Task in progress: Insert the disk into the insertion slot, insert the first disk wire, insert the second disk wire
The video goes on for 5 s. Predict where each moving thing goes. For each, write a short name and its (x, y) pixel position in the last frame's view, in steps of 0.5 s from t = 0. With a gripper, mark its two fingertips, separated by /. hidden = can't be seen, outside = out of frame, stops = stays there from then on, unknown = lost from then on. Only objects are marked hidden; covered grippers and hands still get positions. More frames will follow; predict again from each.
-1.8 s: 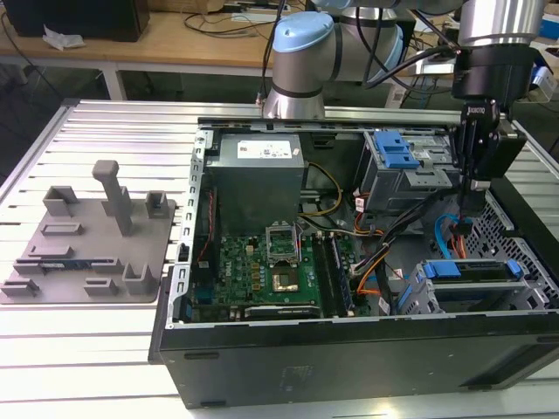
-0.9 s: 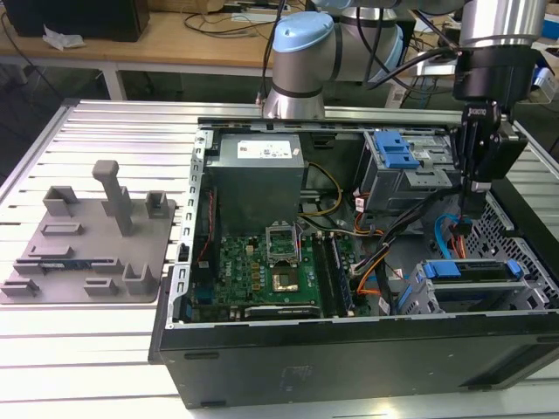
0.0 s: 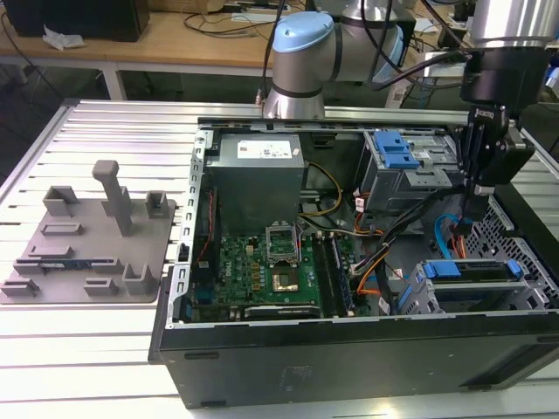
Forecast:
black SATA power connector with red and orange wires: (472, 218) (475, 223) (477, 226) (478, 227) (479, 228) (480, 229) (482, 232) (484, 236) (487, 241) stops
gripper: (475, 208)/(478, 210) (479, 214)/(481, 216) (481, 217)/(483, 220) (483, 218)/(486, 220) (484, 218)/(487, 221) (484, 218)/(487, 221) (487, 223)/(489, 226) (489, 227)/(491, 230) (492, 232)/(495, 235) stops

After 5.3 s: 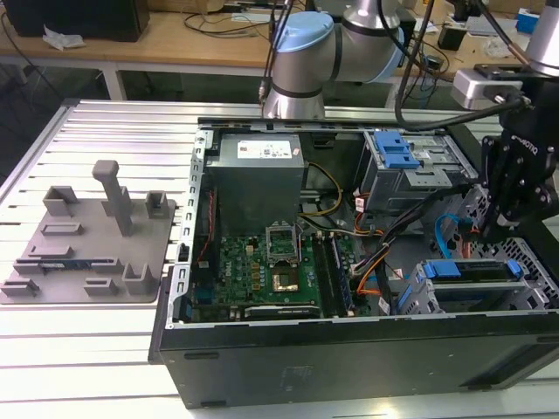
black SATA power connector with red and orange wires: (491, 238) (491, 240) (492, 242) (493, 244) (493, 246) (493, 246) (495, 249) stops
gripper: (494, 229)/(496, 233) (495, 230)/(497, 234) (495, 231)/(497, 235) (497, 235)/(500, 239) (498, 237)/(501, 241) (498, 237)/(501, 241) (500, 241)/(502, 245) stops

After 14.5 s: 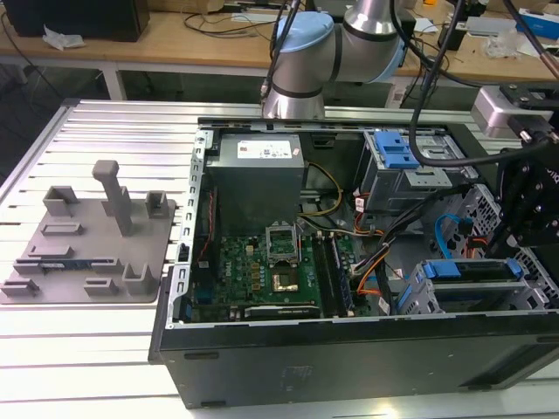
gripper: (502, 244)/(505, 249) (502, 244)/(505, 249) (502, 245)/(504, 249) (501, 246)/(504, 250) (501, 246)/(503, 251) (500, 247)/(503, 251) (500, 248)/(502, 252) (499, 249)/(502, 254) (499, 251)/(501, 256) stops

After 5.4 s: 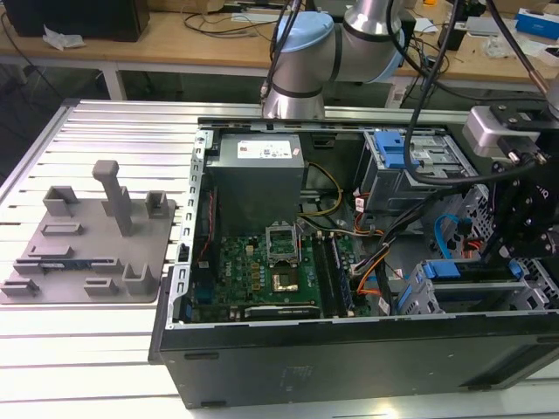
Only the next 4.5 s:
gripper: (495, 255)/(497, 260) (493, 257)/(495, 261) (499, 243)/(506, 257) (509, 229)/(517, 243) (509, 228)/(517, 243) (509, 228)/(517, 242) (509, 228)/(518, 242) (509, 228)/(518, 242) (506, 222)/(514, 236) (501, 219)/(510, 232)

